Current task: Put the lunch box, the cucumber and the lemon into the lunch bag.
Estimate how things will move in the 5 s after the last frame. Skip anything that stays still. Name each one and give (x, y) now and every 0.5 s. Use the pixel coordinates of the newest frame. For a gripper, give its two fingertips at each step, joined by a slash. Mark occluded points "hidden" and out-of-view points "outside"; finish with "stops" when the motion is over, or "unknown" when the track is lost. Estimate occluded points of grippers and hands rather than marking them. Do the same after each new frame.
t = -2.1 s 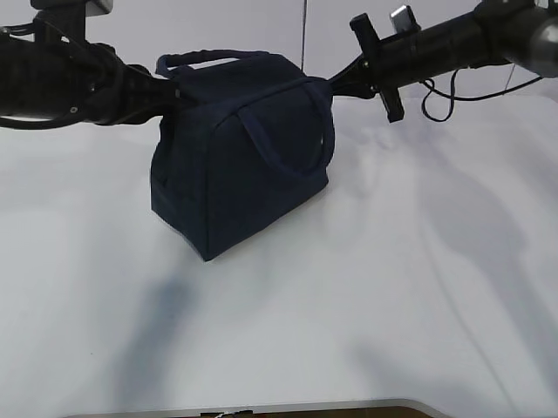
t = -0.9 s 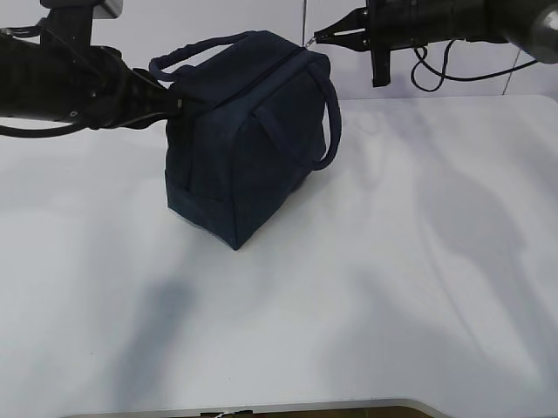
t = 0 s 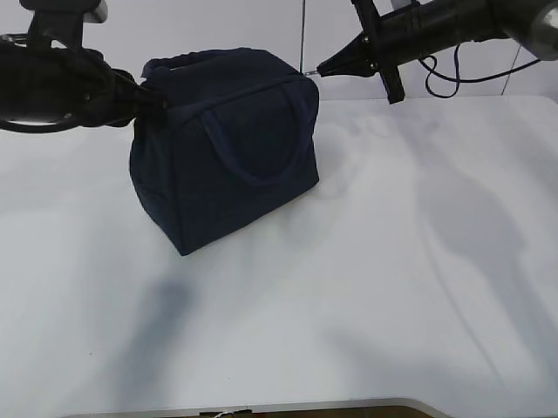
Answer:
navy lunch bag: (223, 146) (224, 149) (225, 149) (226, 150) (226, 151) (225, 149) (228, 150) (240, 150) (238, 152) stops
robot's left gripper: (145, 100)/(145, 100) (148, 116)/(148, 116) (148, 116)/(148, 116) (151, 117)/(151, 117) (151, 117)/(151, 117) (151, 117)/(151, 117) (161, 121)/(161, 121) (157, 108)/(187, 111) (157, 99)/(188, 104) (144, 19)/(175, 23) (193, 14)/(218, 16)
robot's right gripper: (324, 72)/(324, 72) (324, 68)/(324, 69) (323, 68)/(323, 68) (331, 83)/(331, 83) (329, 98)/(330, 98) (326, 93)/(326, 94) (320, 81)/(320, 81) (318, 76)/(318, 76) stops

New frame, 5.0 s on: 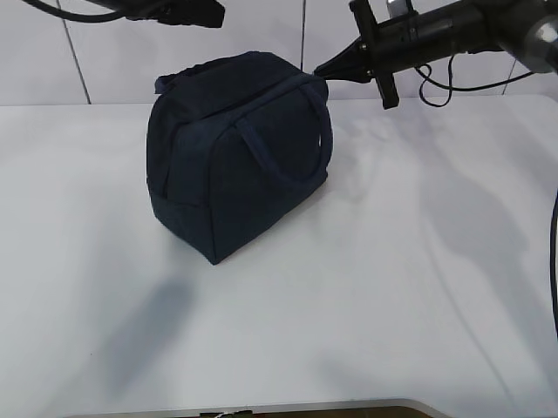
navy lunch bag: (236, 152) (236, 152) (236, 152) (232, 157) (232, 159) (236, 160) (238, 165) (230, 165) (228, 165) (225, 165) (220, 163)
robot's left gripper: (193, 14)/(218, 16) (216, 53)/(238, 55) (226, 74)/(247, 75) (235, 77)/(235, 77) (235, 82)/(236, 82) (244, 79)/(244, 79) (247, 79)/(247, 79) (236, 81)/(236, 81) (235, 80)/(235, 80) (233, 81)/(236, 81) (211, 91)/(227, 94)
robot's right gripper: (318, 76)/(318, 76) (318, 77)/(318, 77) (320, 80)/(320, 80) (320, 79)/(320, 80) (321, 82)/(321, 82) (325, 112)/(326, 112) (310, 143)/(310, 144) (309, 107)/(310, 108) (299, 71)/(311, 86) (342, 22)/(361, 24) (375, 12)/(395, 9)

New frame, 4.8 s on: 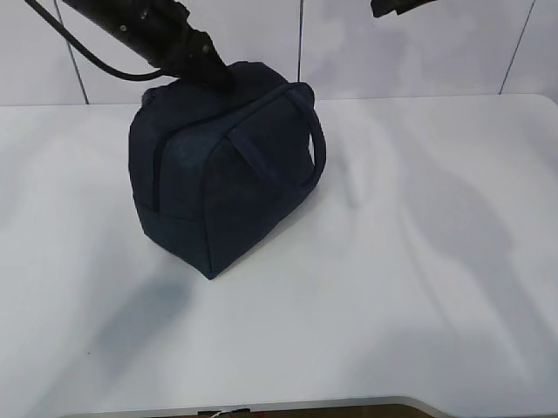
robot's left gripper: (225, 86)/(233, 87) (179, 70)/(197, 81) (89, 20)/(110, 41) outside outside outside stops
robot's right gripper: (374, 12)/(394, 9) (377, 6)/(398, 3) outside outside outside outside stops

